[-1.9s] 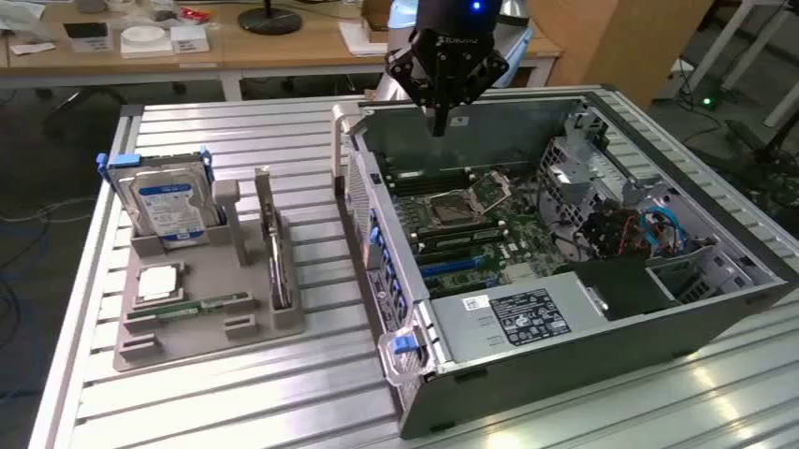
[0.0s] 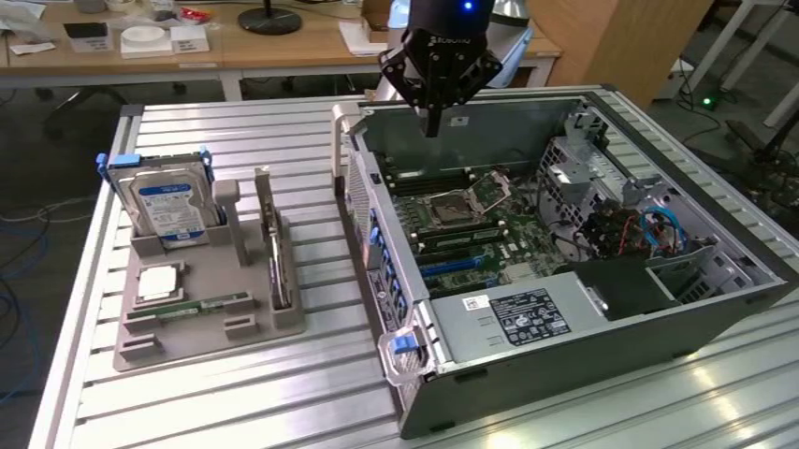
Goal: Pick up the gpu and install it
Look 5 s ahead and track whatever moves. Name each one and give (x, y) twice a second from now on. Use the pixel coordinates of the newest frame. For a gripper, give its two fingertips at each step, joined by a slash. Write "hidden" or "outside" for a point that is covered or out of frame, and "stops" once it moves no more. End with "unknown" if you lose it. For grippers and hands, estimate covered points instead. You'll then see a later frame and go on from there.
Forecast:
gripper: (429, 132)/(428, 132) (426, 132)/(425, 132) (423, 133)/(422, 133) (421, 133)/(420, 133) (419, 133)/(418, 133) (417, 133)/(416, 133) (415, 133)/(414, 133) (413, 134)/(412, 134) stops

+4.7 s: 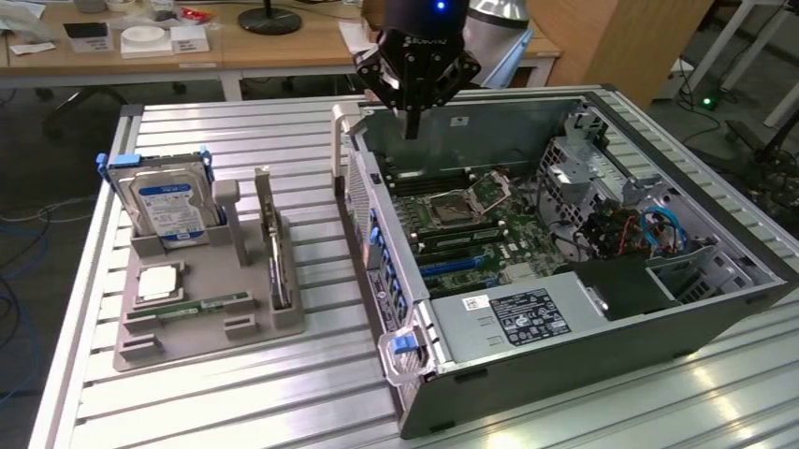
gripper: (408, 134)/(408, 134) (406, 134)/(406, 134) (404, 134)/(404, 134) (403, 135)/(402, 135) (401, 135)/(401, 135) (399, 135)/(399, 135) (397, 135)/(397, 135) (395, 135)/(395, 136) stops

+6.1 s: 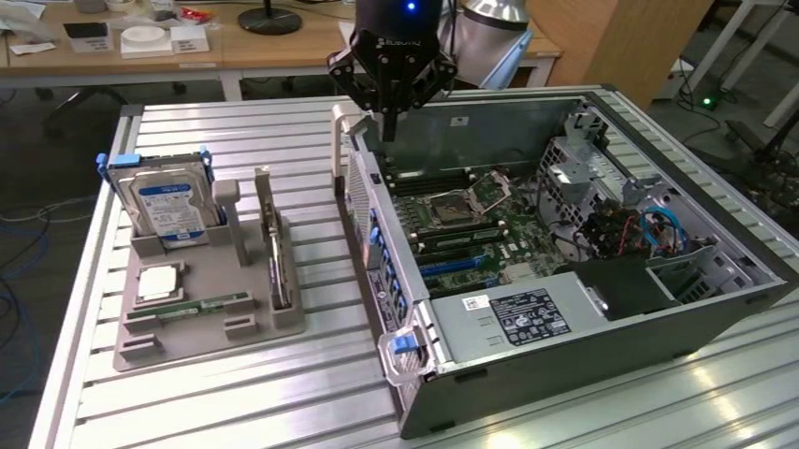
gripper: (386, 137)/(386, 137) (383, 137)/(383, 137) (379, 137)/(378, 138) (373, 138)/(373, 138) (367, 139)/(367, 139) (361, 139)/(360, 139) (354, 140)/(353, 140) (348, 141)/(347, 141) (342, 141)/(341, 141) (334, 142)/(334, 142) (327, 143)/(327, 143)

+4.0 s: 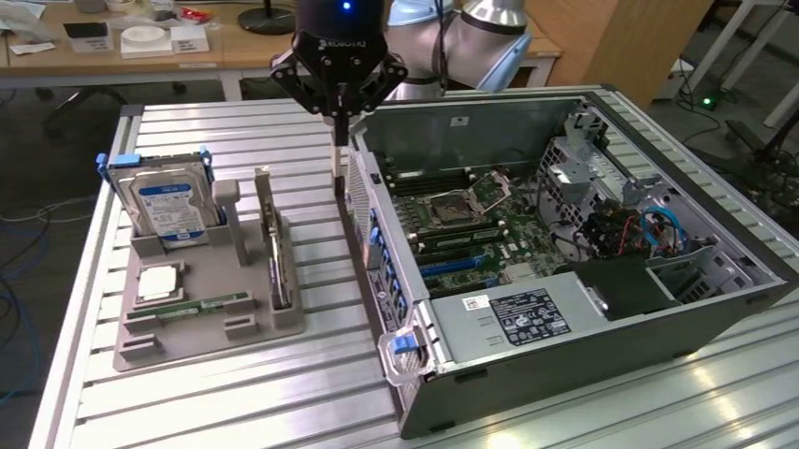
gripper: (342, 141)/(341, 141) (334, 142)/(334, 142) (327, 143)/(327, 143) (319, 143)/(319, 143) (311, 144)/(311, 144) (302, 145)/(302, 145) (292, 146)/(292, 146) (282, 147)/(281, 147) (271, 148)/(270, 148) (258, 149)/(258, 149) (253, 150)/(252, 150)

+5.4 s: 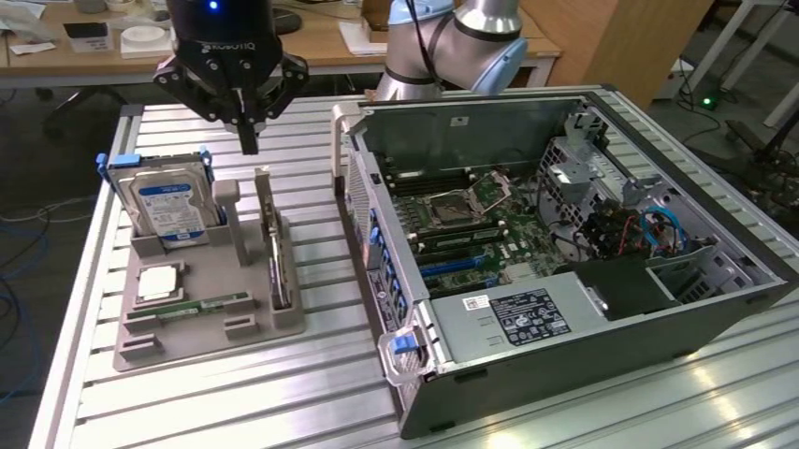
gripper: (251, 150)/(250, 150) (251, 150)/(250, 150) (251, 150)/(250, 150) (251, 150)/(250, 150) (261, 149)/(240, 150) (272, 147)/(228, 150) (278, 146)/(222, 149) (280, 150)/(224, 154) (281, 153)/(225, 158) (281, 156)/(226, 160) (282, 159)/(226, 164)

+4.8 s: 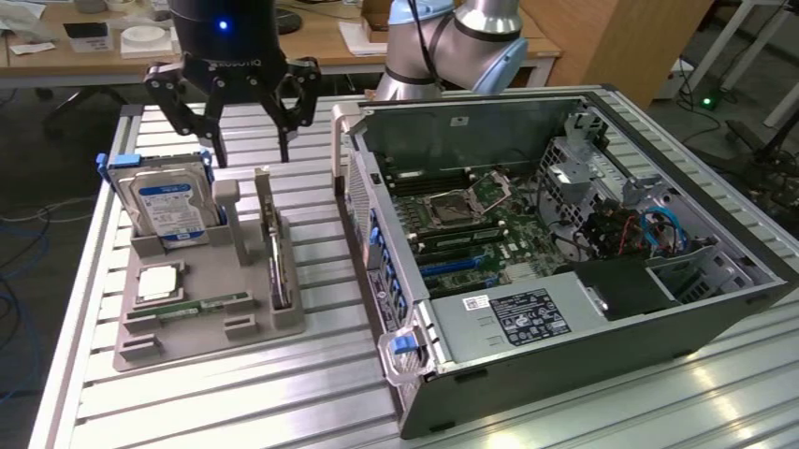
gripper: (282, 158)/(226, 162) (283, 163)/(227, 168) (285, 170)/(230, 175) (286, 177)/(232, 182) (287, 183)/(234, 188) (288, 189)/(235, 195) (288, 195)/(237, 201) (289, 201)/(238, 207) (290, 207)/(240, 212) (290, 212)/(241, 218) (291, 218)/(242, 223)

